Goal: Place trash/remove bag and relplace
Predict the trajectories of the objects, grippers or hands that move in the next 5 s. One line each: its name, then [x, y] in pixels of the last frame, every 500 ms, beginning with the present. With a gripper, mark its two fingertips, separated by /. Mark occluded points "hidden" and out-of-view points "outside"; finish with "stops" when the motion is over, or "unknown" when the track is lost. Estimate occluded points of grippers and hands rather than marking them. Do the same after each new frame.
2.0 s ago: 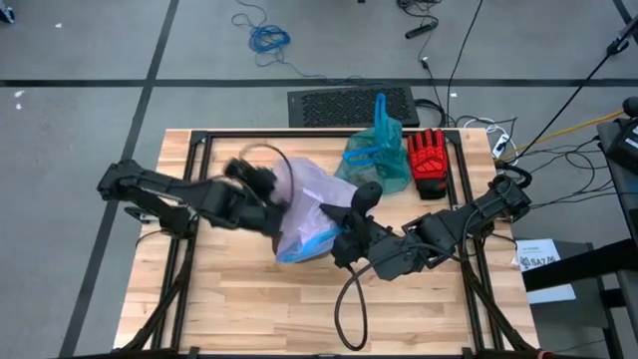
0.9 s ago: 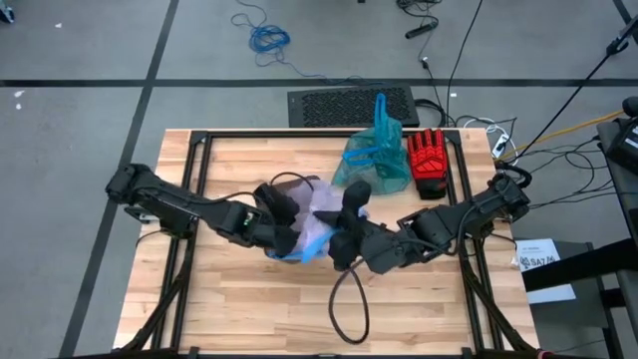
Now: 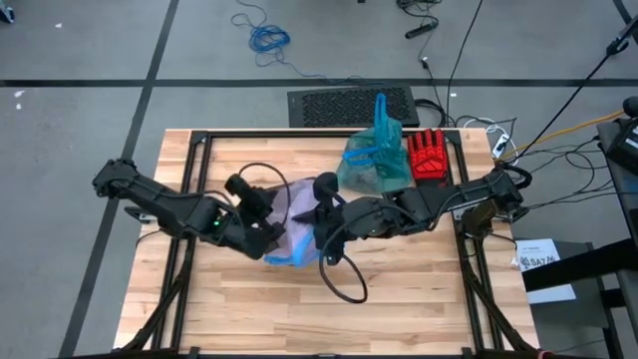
lilac trash bag with blue drawstring: [300, 220] [301, 225] [297, 234] [294, 239] [292, 242] [299, 248] [304, 248] [304, 244] [304, 241] stops
brown trash bin: [299, 222] [297, 222] [294, 227] [290, 232] [287, 233] [293, 241] [297, 240] stops
robot's left gripper: [277, 192]/[277, 192] [297, 192]/[297, 192] [303, 210]/[303, 210] [282, 199]/[282, 199] [258, 195]/[258, 195] [261, 204]/[261, 204] [264, 212]/[264, 212] [267, 216]/[267, 216] [264, 218]/[264, 218] [272, 233]/[273, 244] [280, 221]/[282, 233]
robot's right gripper: [294, 218]/[294, 218] [294, 227]/[294, 227] [294, 234]/[294, 234] [291, 236]/[291, 236] [267, 225]/[267, 225] [269, 217]/[269, 217] [284, 215]/[284, 215] [286, 216]/[286, 216] [284, 211]/[282, 200] [285, 205]/[283, 189] [287, 206]/[284, 189]

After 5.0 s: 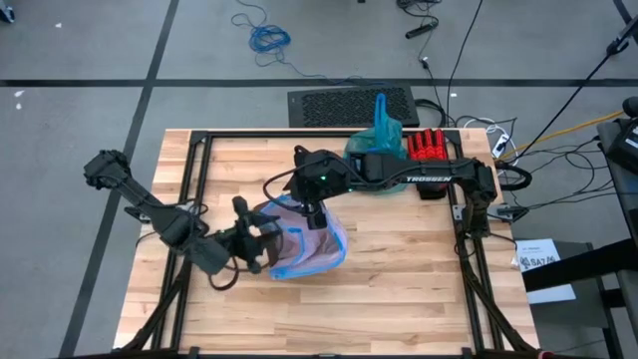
lilac trash bag with blue drawstring: [303, 238] [302, 237] [300, 237] [298, 236] [296, 234] [294, 228] stops
robot's left gripper: [280, 221]/[282, 233] [280, 236]/[280, 236] [274, 236]/[274, 236] [273, 235]/[273, 235] [273, 235]/[273, 235] [260, 238]/[260, 238] [253, 231]/[253, 231] [251, 230]/[251, 230] [252, 232]/[254, 241] [251, 217]/[254, 233] [254, 205]/[259, 220]
robot's right gripper: [287, 206]/[284, 189] [315, 197]/[315, 185] [311, 200]/[313, 186] [313, 199]/[314, 192] [310, 202]/[314, 189] [320, 183]/[320, 183] [321, 185]/[321, 185] [320, 190]/[320, 190] stops

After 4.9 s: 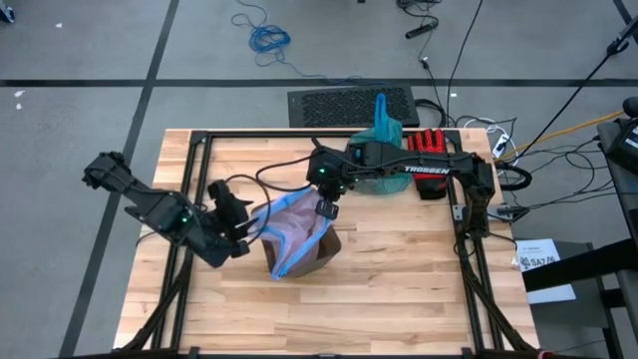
robot's left gripper: [253, 204]/[258, 218] [250, 207]/[250, 208] [247, 196]/[248, 196] [249, 199]/[249, 199] [253, 203]/[253, 203] [254, 209]/[254, 209] [257, 218]/[257, 218] [248, 207]/[248, 207] [242, 203]/[243, 205] [253, 200]/[256, 207] [255, 200]/[255, 200]

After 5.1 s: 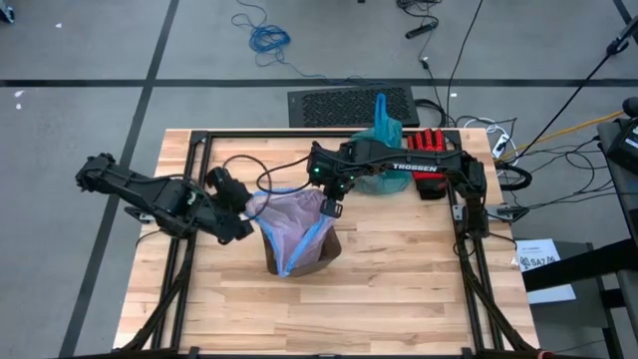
lilac trash bag with blue drawstring: [292, 226] [292, 227] [293, 231] [294, 233] [291, 233] [285, 233] [284, 233] [286, 236] stops
brown trash bin: [298, 235] [298, 235] [301, 237] [303, 238] [300, 240] [294, 243] [291, 245] [293, 247] stops
robot's left gripper: [254, 197]/[254, 197] [256, 204]/[256, 204] [261, 217]/[261, 217] [263, 226]/[263, 226] [255, 214]/[255, 214] [251, 218]/[251, 218] [252, 220]/[252, 220] [253, 228]/[253, 228] [250, 228]/[253, 235] [245, 224]/[248, 236] [245, 230]/[247, 243]
robot's right gripper: [328, 195]/[328, 195] [327, 195]/[327, 195] [327, 195]/[327, 195] [326, 194]/[326, 194] [326, 194]/[326, 194] [327, 197]/[327, 197] [330, 204]/[330, 204] [336, 200]/[336, 199] [339, 207]/[342, 196] [345, 216]/[347, 203] [347, 229]/[349, 214]

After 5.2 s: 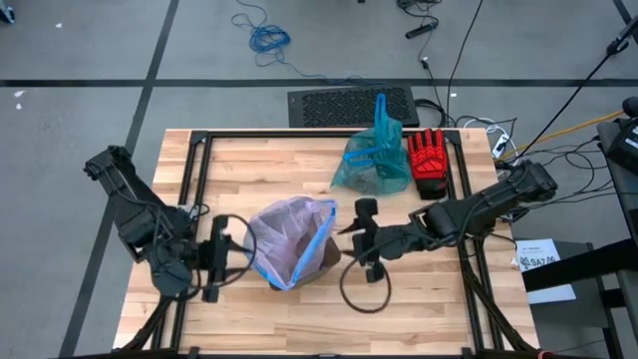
robot's left gripper: [254, 251]/[252, 266] [264, 263]/[262, 277] [267, 257]/[267, 265] [265, 265]/[265, 265] [268, 263]/[268, 263] [272, 269]/[272, 269] [275, 282]/[275, 282] [275, 279]/[275, 279] [276, 281]/[276, 281] [275, 278]/[275, 278] [273, 273]/[274, 280]
robot's right gripper: [340, 249]/[339, 233] [325, 243]/[323, 227] [319, 232]/[318, 224] [325, 245]/[325, 245] [339, 254]/[339, 254] [342, 263]/[342, 263] [340, 269]/[340, 269] [346, 265]/[346, 265] [344, 256]/[344, 256] [344, 256]/[344, 256] [344, 267]/[346, 257]

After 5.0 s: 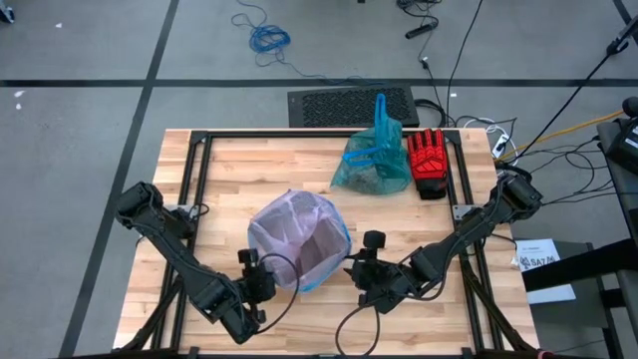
robot's left gripper: [273, 273]/[274, 280] [260, 288]/[260, 295] [260, 298]/[260, 305] [268, 288]/[268, 300] [268, 293]/[267, 308] [260, 250]/[262, 254] [250, 211]/[250, 211] [244, 210]/[244, 210] [247, 219]/[247, 219] [253, 225]/[253, 225] [256, 229]/[256, 229]
robot's right gripper: [344, 267]/[346, 257] [350, 278]/[350, 265] [348, 271]/[348, 271] [345, 274]/[345, 274] [345, 277]/[345, 277] [355, 260]/[355, 260] [357, 234]/[357, 234] [343, 218]/[343, 218] [327, 219]/[327, 219] [325, 237]/[325, 237] [334, 257]/[334, 257]

